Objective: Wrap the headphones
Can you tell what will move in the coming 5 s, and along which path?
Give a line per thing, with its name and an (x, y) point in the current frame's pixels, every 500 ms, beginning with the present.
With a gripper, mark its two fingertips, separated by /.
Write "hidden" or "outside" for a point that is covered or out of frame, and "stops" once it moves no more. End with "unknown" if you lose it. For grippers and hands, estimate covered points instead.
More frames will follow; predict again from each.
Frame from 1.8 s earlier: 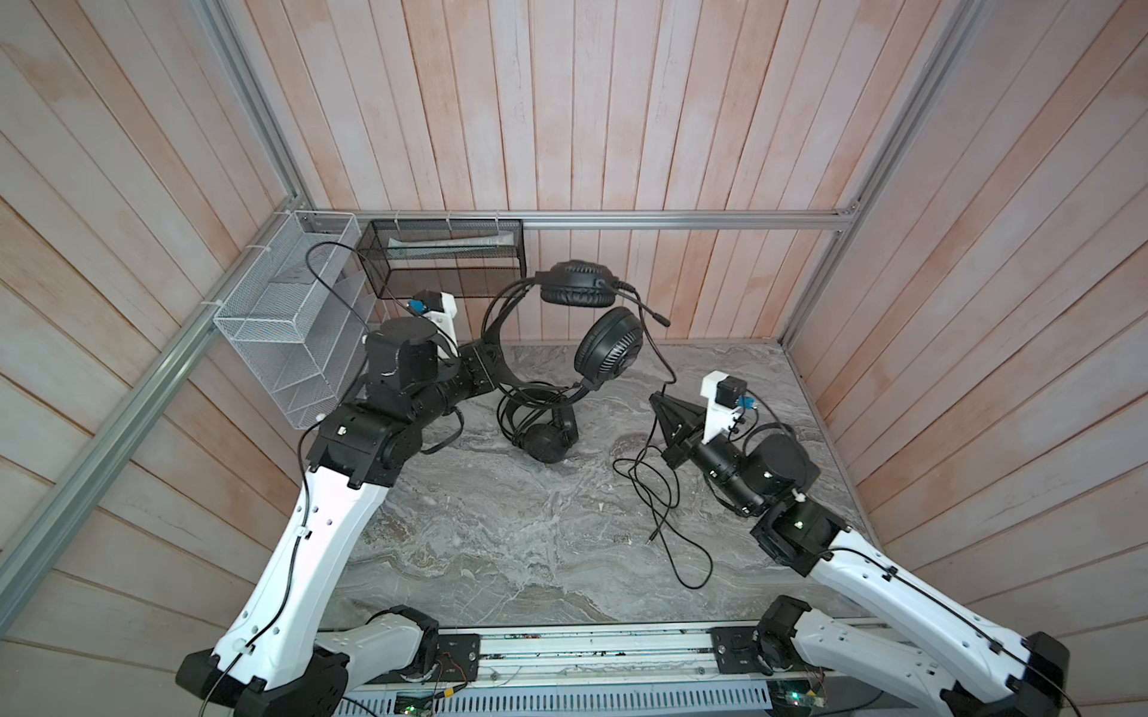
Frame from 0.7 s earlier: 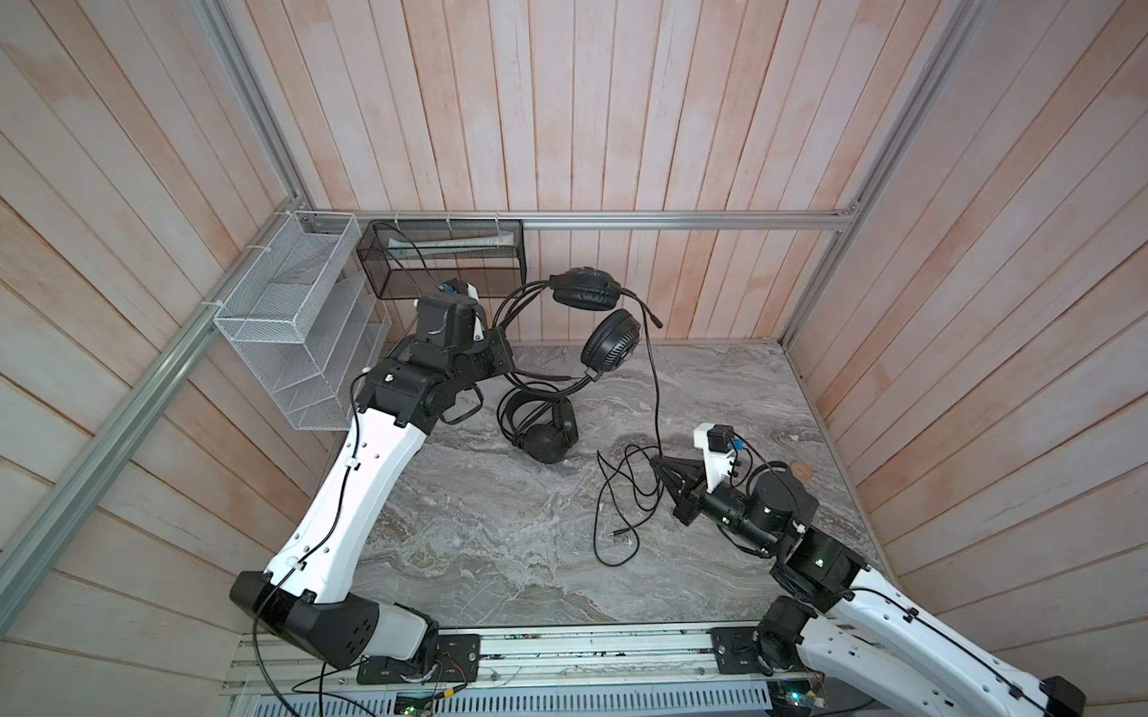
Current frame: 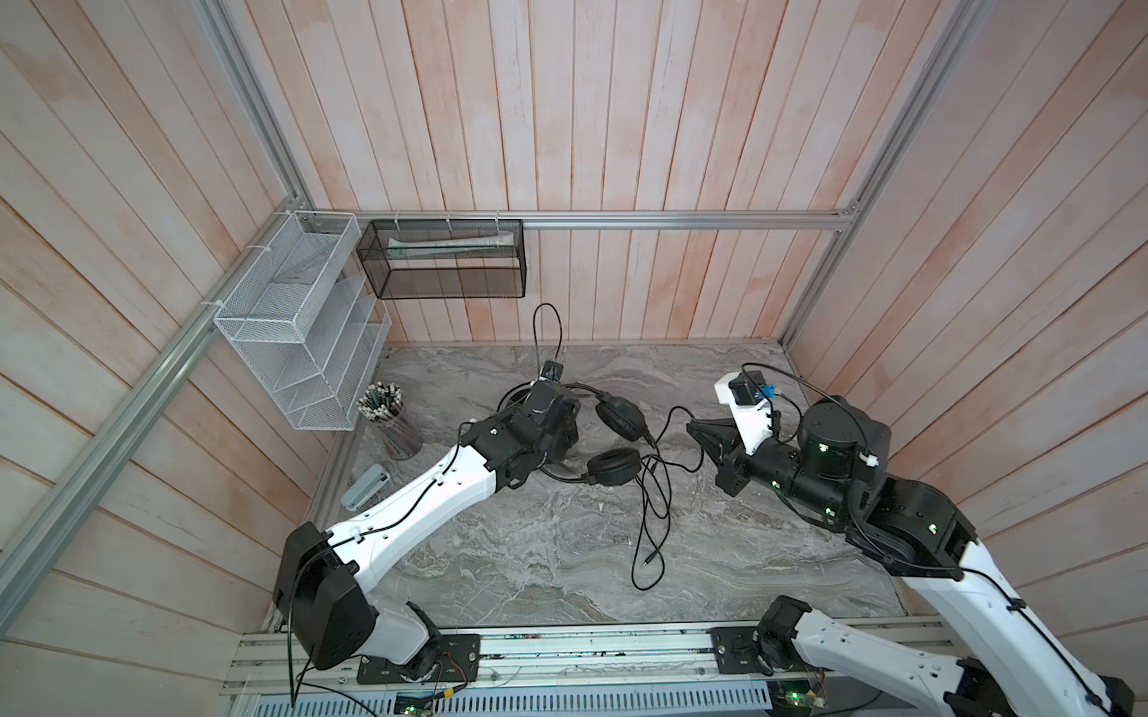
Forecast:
black headphones with long cable: (594, 439) (578, 468) (511, 423) (488, 403) (490, 398) (491, 393) (554, 475) (575, 496) (593, 514) (598, 519) (604, 513)
left gripper: (558, 409)/(561, 421) (549, 434)/(554, 445) (448, 405)/(452, 419) (414, 396)/(417, 410) (404, 392)/(408, 407) (395, 389)/(398, 403) (488, 446)/(493, 459) (505, 461)/(508, 474) (518, 474)/(521, 486) stops
right gripper: (687, 428)/(691, 423) (664, 430)/(669, 425) (646, 457)/(649, 450) (620, 481)/(624, 475) (611, 483)/(615, 478) (603, 486)/(606, 480) (657, 439)/(662, 434) (631, 427)/(636, 422) (610, 419)/(615, 414) (613, 426)/(618, 421) (623, 429)/(629, 424)

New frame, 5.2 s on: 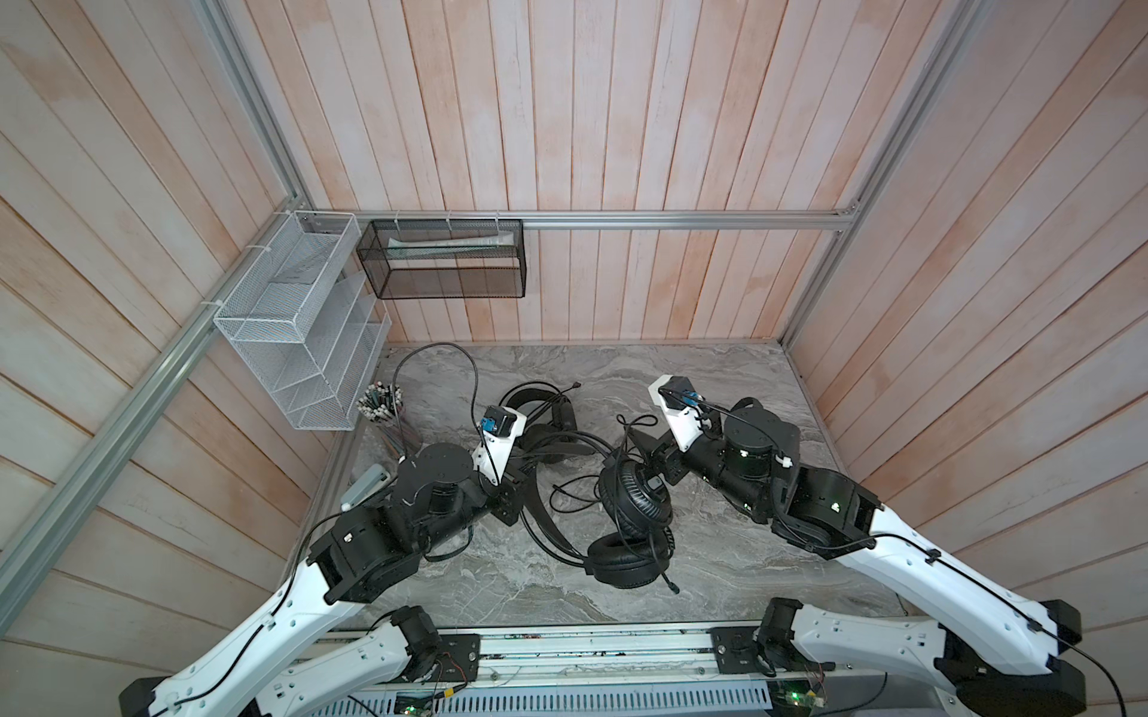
black headphones with long cable: (605, 511) (608, 513) (609, 509) (605, 491) (595, 453) (592, 392) (592, 363) (588, 355) (585, 344) (556, 308) (536, 318)
left gripper: (522, 466)/(526, 479) (529, 468)/(533, 480) (530, 467)/(534, 479) (524, 455)/(528, 468) (509, 431)/(514, 443) (500, 388)/(506, 400) (500, 369)/(506, 381) (497, 360)/(504, 373) (494, 356)/(499, 368) (470, 335)/(477, 348) (459, 341)/(465, 353)
right gripper: (626, 432)/(631, 427) (615, 423)/(621, 418) (623, 422)/(631, 413) (654, 425)/(659, 401) (701, 437)/(699, 387) (611, 486)/(641, 469) (552, 516)/(577, 490) (520, 520)/(540, 500) (520, 521)/(527, 513) (535, 552)/(540, 547) (570, 553)/(576, 548)

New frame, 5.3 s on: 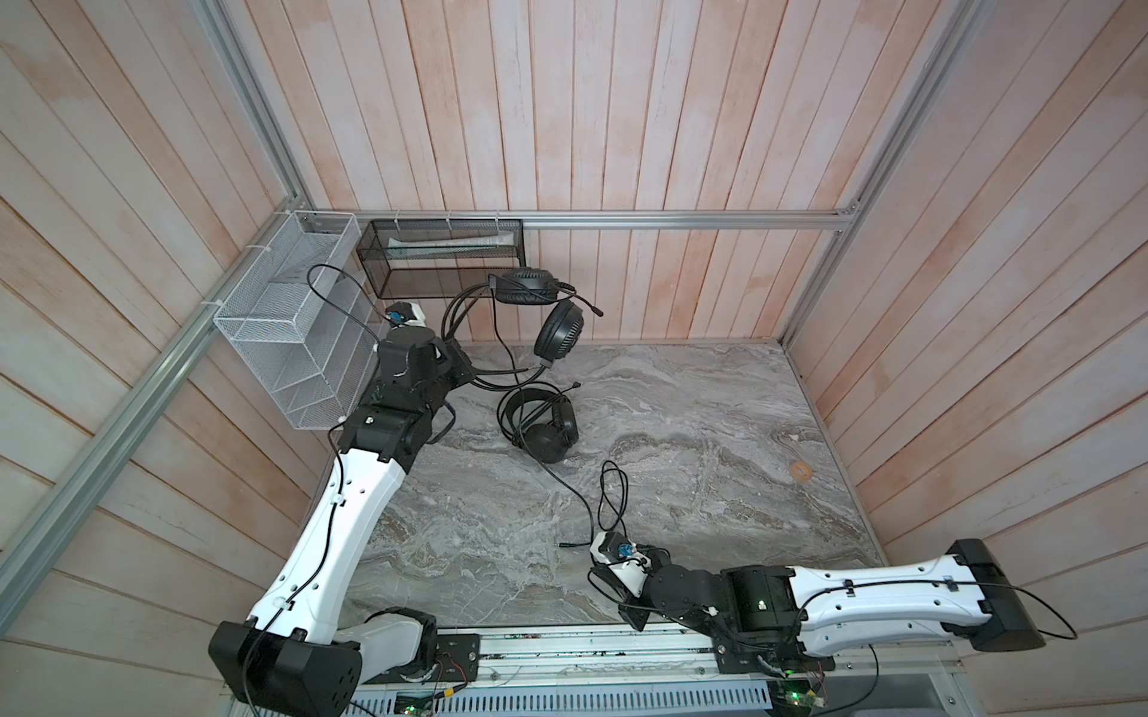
black headphones with long cable: (524, 324) (524, 329) (525, 333) (539, 369) (561, 424) (572, 465) (578, 497) (584, 528) (578, 529) (599, 516) (590, 473)
left gripper: (452, 344)/(457, 357) (456, 347)/(461, 360) (460, 350)/(465, 363) (481, 371)/(487, 383) (514, 405)/(521, 414) (523, 434)/(529, 444) (518, 459)/(522, 470) (514, 484)/(516, 497) (499, 484)/(502, 497) (515, 468)/(518, 480) (506, 436)/(511, 449)
right gripper: (592, 554)/(597, 549) (621, 541)/(626, 536) (650, 528)/(656, 523) (665, 504)/(670, 499) (669, 472)/(675, 466) (676, 441)/(681, 436) (681, 415)/(687, 411) (686, 389)/(693, 385) (651, 405)/(657, 400) (615, 445)/(621, 439) (626, 467)/(631, 460)

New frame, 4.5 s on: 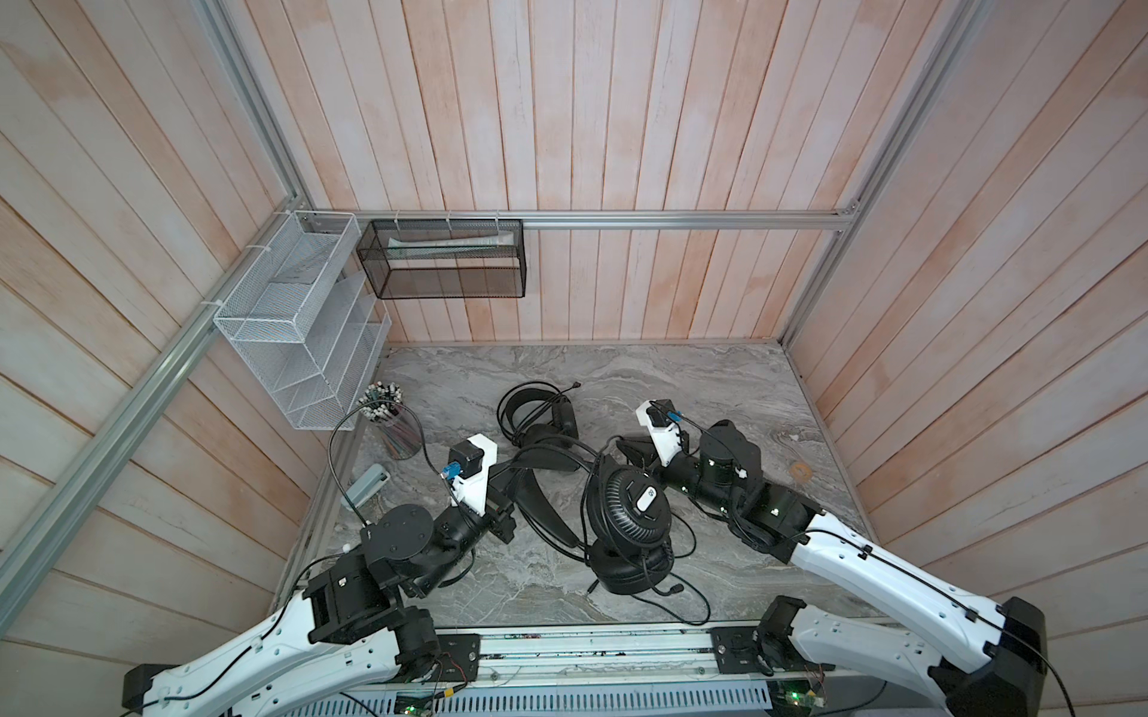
black headphones with long cable: (599, 516) (590, 473) (580, 440) (575, 409) (572, 380) (574, 373) (572, 364) (557, 350) (551, 346) (544, 355) (542, 372)
left gripper: (515, 468)/(518, 480) (506, 436)/(511, 449) (495, 416)/(501, 428) (489, 402)/(494, 415) (484, 387)/(491, 400) (489, 384)/(496, 397) (490, 380)/(497, 393) (477, 372)/(484, 385) (477, 371)/(484, 384) (476, 376)/(483, 389) (477, 384)/(483, 397)
right gripper: (615, 445)/(621, 439) (626, 467)/(631, 460) (625, 492)/(636, 474) (631, 494)/(651, 470) (631, 500)/(653, 475) (603, 503)/(622, 481) (582, 506)/(597, 489) (591, 509)/(596, 504) (595, 522)/(598, 516) (595, 542)/(598, 536) (591, 560)/(594, 553)

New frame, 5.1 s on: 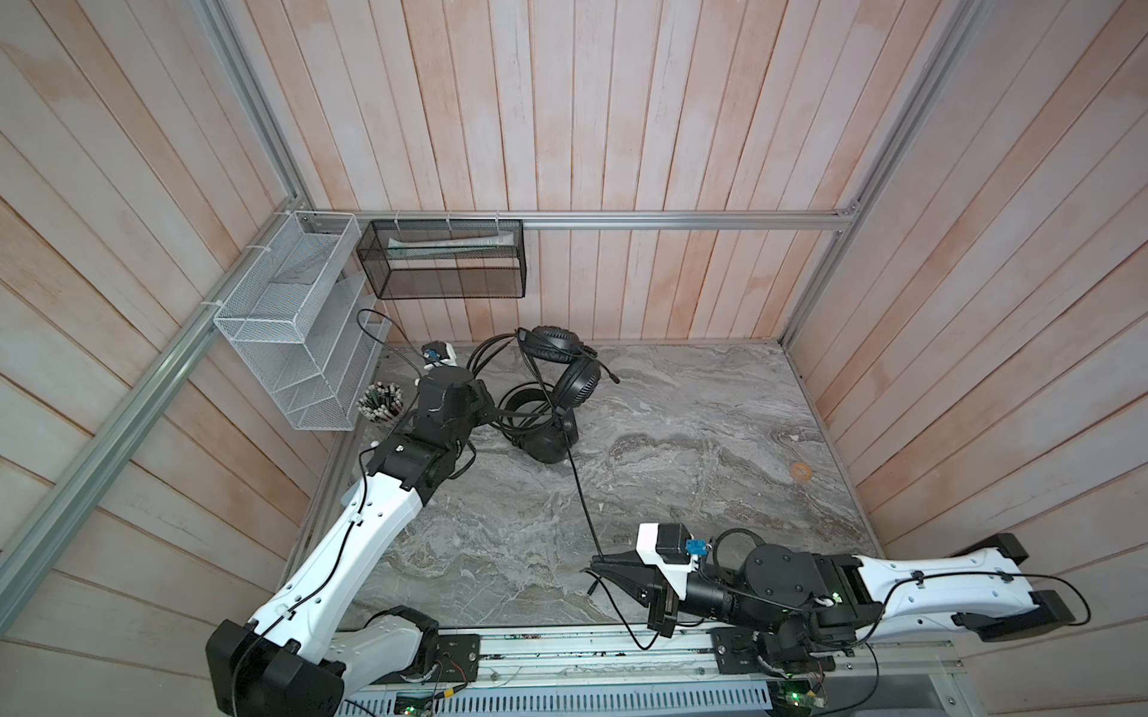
black headphones with long cable: (542, 376) (545, 393) (574, 423) (576, 459) (562, 460) (562, 480) (563, 502) (561, 512) (561, 519) (574, 523) (579, 520)
left gripper: (477, 385)/(483, 398) (481, 396)/(486, 409) (508, 416)/(511, 428) (519, 438)/(522, 450) (501, 447)/(507, 458) (494, 456)/(500, 467) (493, 471)/(500, 481) (491, 482)/(498, 493) (488, 488)/(495, 498) (500, 488)/(506, 498) (504, 481)/(510, 493)
right gripper: (590, 565)/(594, 557) (594, 559)/(597, 552) (579, 523)/(583, 518) (597, 464)/(602, 458) (623, 460)/(628, 454) (635, 455)/(640, 450) (643, 442)/(649, 436) (637, 432)/(643, 428) (625, 428)/(630, 425) (608, 439)/(613, 434) (609, 440)/(615, 435)

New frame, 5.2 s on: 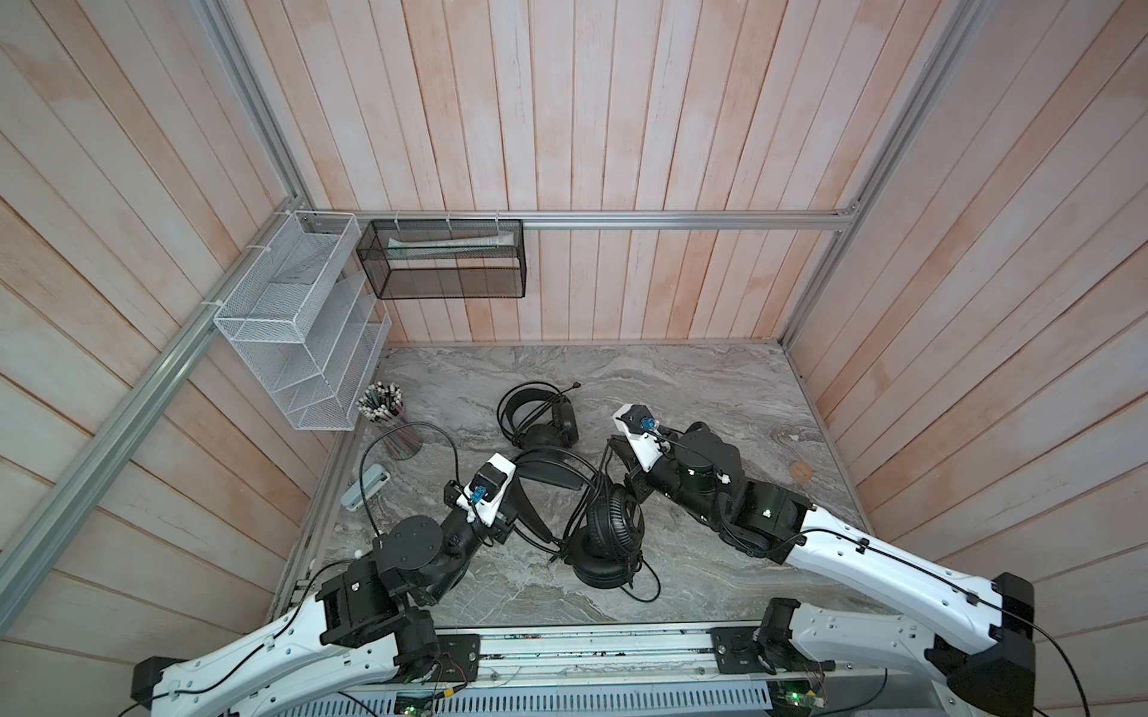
black headphones with long cable: (581, 518) (584, 511) (587, 479) (591, 465) (596, 456) (604, 429) (589, 372) (563, 358) (574, 371) (593, 411) (603, 452)
left gripper: (506, 479)/(511, 491) (506, 466)/(512, 479) (494, 436)/(499, 448) (498, 422)/(503, 435) (505, 418)/(510, 430) (513, 403)/(519, 416) (505, 372)/(510, 385) (489, 369)/(496, 382) (504, 378)/(510, 390) (535, 407)/(539, 420) (558, 437)/(561, 450)
right gripper: (610, 441)/(615, 436) (616, 441)/(621, 436) (626, 446)/(631, 441) (634, 472)/(639, 467) (634, 497)/(639, 492) (617, 503)/(622, 498) (603, 518)/(608, 512) (603, 533)/(608, 528) (615, 514)/(621, 509) (635, 498)/(641, 493) (653, 495)/(658, 489)

